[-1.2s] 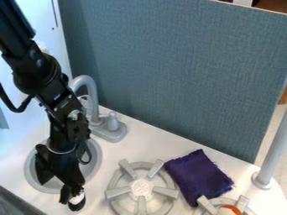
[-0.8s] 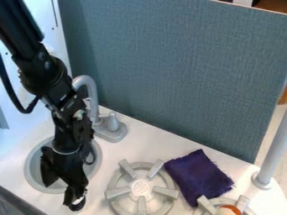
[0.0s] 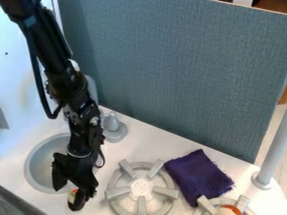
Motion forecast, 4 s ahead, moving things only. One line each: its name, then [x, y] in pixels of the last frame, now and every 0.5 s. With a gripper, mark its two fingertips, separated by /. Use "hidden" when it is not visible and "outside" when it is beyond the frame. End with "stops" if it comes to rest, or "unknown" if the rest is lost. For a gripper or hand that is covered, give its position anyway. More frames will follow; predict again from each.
toy sushi roll: [76, 200] [75, 193] [74, 186] [73, 178] [103, 171] [130, 169] [142, 179] [145, 184] [145, 184]
black robot gripper: [57, 190]/[78, 208] [59, 185]/[77, 201] [61, 181]/[77, 194] [64, 176]/[77, 187] [94, 169]/[107, 180] [121, 167]/[134, 177] [132, 177]/[146, 188] [133, 181]/[151, 194] [129, 177]/[152, 194]

